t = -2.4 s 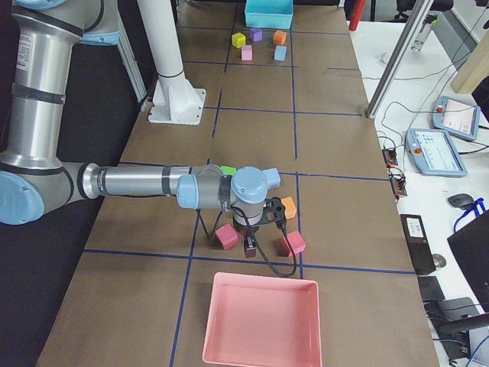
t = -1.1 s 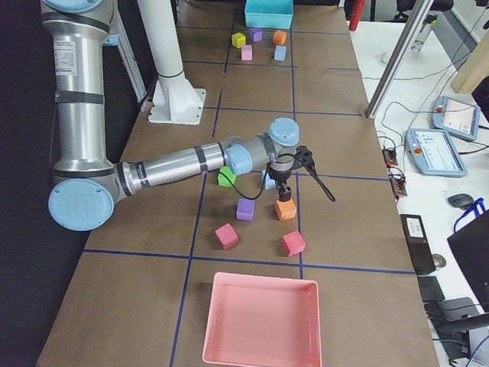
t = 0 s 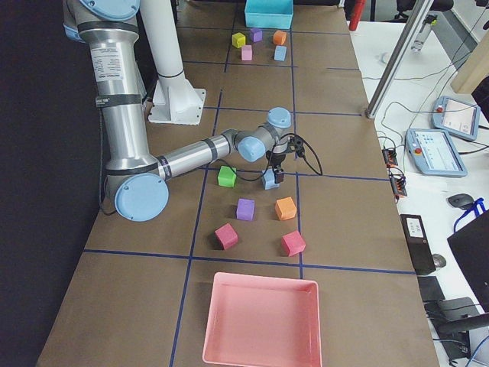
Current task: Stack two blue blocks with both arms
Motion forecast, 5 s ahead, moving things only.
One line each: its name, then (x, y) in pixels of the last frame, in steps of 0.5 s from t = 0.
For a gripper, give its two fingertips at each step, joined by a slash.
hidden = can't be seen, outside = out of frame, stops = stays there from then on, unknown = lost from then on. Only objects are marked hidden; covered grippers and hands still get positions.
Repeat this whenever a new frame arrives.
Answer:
light blue block: (270, 179) (273, 172) (276, 165) (279, 157) (279, 136) (279, 113) (279, 106) (278, 107) hidden hidden hidden
robot's left gripper: outside outside outside outside outside outside outside outside outside outside outside/(277, 2)
robot's right gripper: (271, 166)/(277, 182) (270, 169)/(276, 185) (268, 173)/(272, 187) (275, 158)/(278, 168) (282, 118)/(283, 126) (281, 103)/(280, 110) (278, 102)/(277, 111) (284, 91)/(283, 102) (297, 95)/(299, 108) (302, 137)/(310, 154) (278, 201)/(291, 223)

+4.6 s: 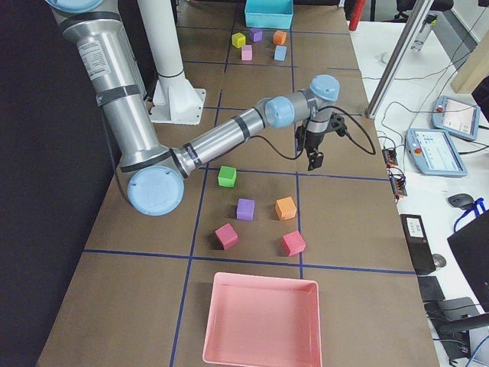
light blue block: (280, 53) (280, 53) (280, 53) (280, 53) (280, 53) (281, 54) (282, 55) (287, 63) (288, 74) (283, 90) (281, 95)
robot's left gripper: outside (279, 1)/(277, 5) (278, 17)/(275, 22) (280, 40)/(278, 47) (281, 47)/(279, 54) (277, 52)/(275, 59) (278, 56)/(276, 60) (285, 57)/(284, 62) (282, 79)/(282, 84) (276, 94)/(276, 100) (276, 97)/(275, 103)
robot's right gripper: (299, 153)/(309, 171) (264, 217)/(276, 241) (232, 230)/(237, 257) stops

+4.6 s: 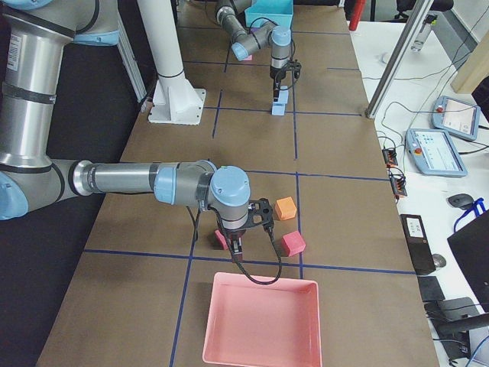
robot's left gripper: (276, 96)/(275, 102) (276, 97)/(275, 103) (277, 94)/(275, 104) (282, 81)/(281, 92) (289, 52)/(285, 61) (291, 10)/(286, 16) outside outside/(263, 2) stops

